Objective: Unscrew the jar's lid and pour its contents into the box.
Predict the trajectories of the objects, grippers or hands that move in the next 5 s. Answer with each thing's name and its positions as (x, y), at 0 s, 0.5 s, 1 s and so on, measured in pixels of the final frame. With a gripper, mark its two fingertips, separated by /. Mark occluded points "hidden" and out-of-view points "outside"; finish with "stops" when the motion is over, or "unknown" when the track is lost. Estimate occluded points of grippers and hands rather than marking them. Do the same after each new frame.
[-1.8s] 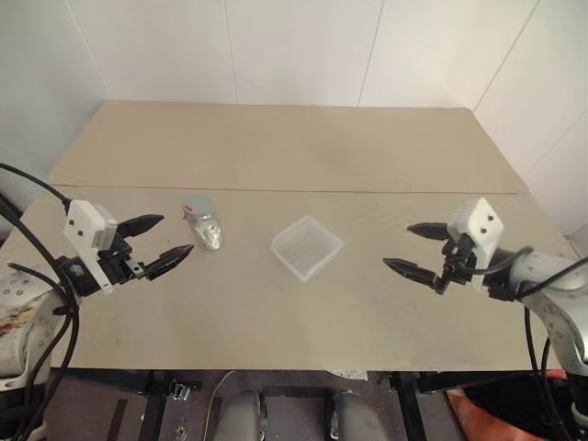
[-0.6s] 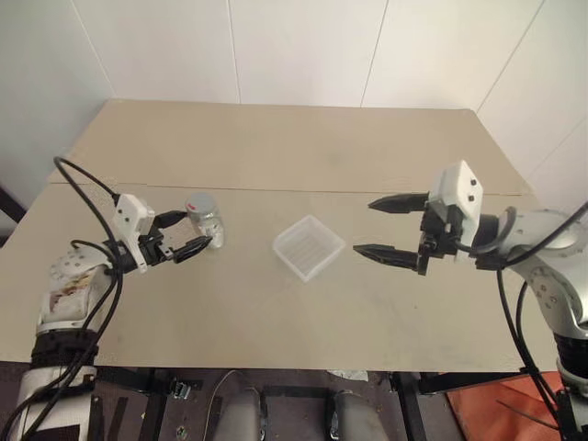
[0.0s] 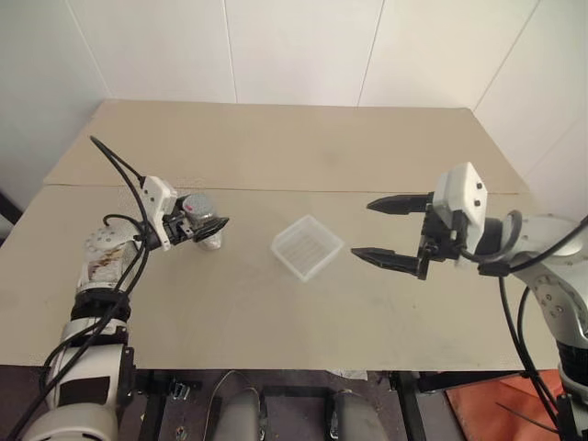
silver jar: (205, 224) (223, 207) (247, 206) (257, 215) (267, 224) (259, 221) (254, 215) (250, 213) (238, 213) (241, 213) (247, 213)
grey lid with red mark: (199, 204) (216, 184) (240, 182) (251, 189) (262, 197) (255, 194) (250, 189) (247, 188) (233, 187) (235, 186) (242, 187)
left gripper: (230, 219)/(201, 196) (247, 204)/(219, 184) (269, 208)/(243, 185) (279, 222)/(256, 192) (288, 236)/(269, 199) (282, 233)/(269, 199) (277, 223)/(272, 196) (275, 219)/(271, 195) (262, 218)/(259, 195) (265, 219)/(262, 194) (271, 220)/(268, 195)
right gripper: (350, 250)/(367, 207) (316, 223)/(333, 177) (269, 199)/(286, 156) (256, 207)/(262, 167) (243, 214)/(239, 177) (239, 211)/(240, 173) (230, 203)/(247, 164) (226, 199)/(250, 161) (266, 184)/(292, 153) (245, 194)/(269, 156) (212, 198)/(238, 160)

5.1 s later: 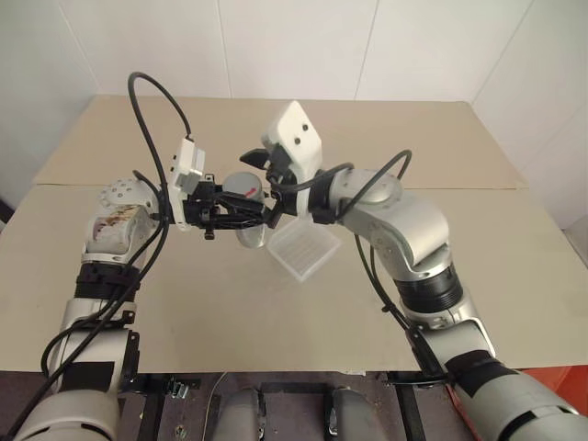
silver jar: (247, 213) (231, 218) (242, 219) (249, 219) (245, 221) (241, 221) stops
grey lid with red mark: (243, 187) (227, 192) (237, 193) (243, 192) (240, 195) stops
left gripper: (271, 220)/(268, 195) (255, 223)/(254, 199) (265, 225)/(263, 201) (272, 225)/(269, 201) (268, 227)/(263, 202) stops
right gripper: (212, 195)/(239, 159) (276, 181)/(301, 150) (238, 198)/(262, 159) (215, 202)/(240, 164) (232, 202)/(256, 164) (256, 197)/(281, 160) (222, 199)/(246, 162) (212, 200)/(237, 163) (217, 204)/(242, 166) (215, 206)/(241, 169) (214, 209)/(239, 172)

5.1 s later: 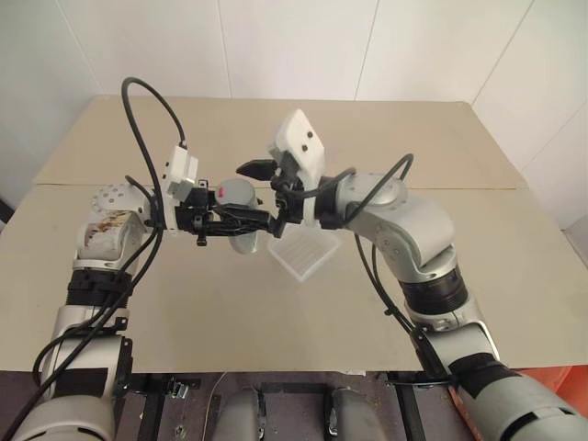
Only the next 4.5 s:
silver jar: (241, 220) (237, 221) (233, 220) (227, 215) (242, 210) (268, 204) (297, 199) (266, 194) (242, 229) (240, 230)
grey lid with red mark: (235, 194) (269, 174) (322, 164) (367, 239) (345, 277) (348, 279) (353, 280) (351, 273) stops
left gripper: (265, 227)/(262, 202) (261, 228)/(258, 204) (256, 227)/(254, 203) (253, 219)/(246, 196) (265, 210)/(239, 191) (290, 207)/(263, 193) (319, 205)/(293, 195) (279, 182)/(257, 188) (257, 219)/(231, 216) (254, 238)/(219, 230)
right gripper: (212, 209)/(236, 171) (245, 182)/(266, 157) (299, 165)/(318, 151) (349, 237)/(367, 230) (348, 262)/(378, 244) (336, 249)/(362, 226) (322, 234)/(347, 205) (322, 232)/(347, 203) (322, 226)/(349, 199) (324, 225)/(351, 198)

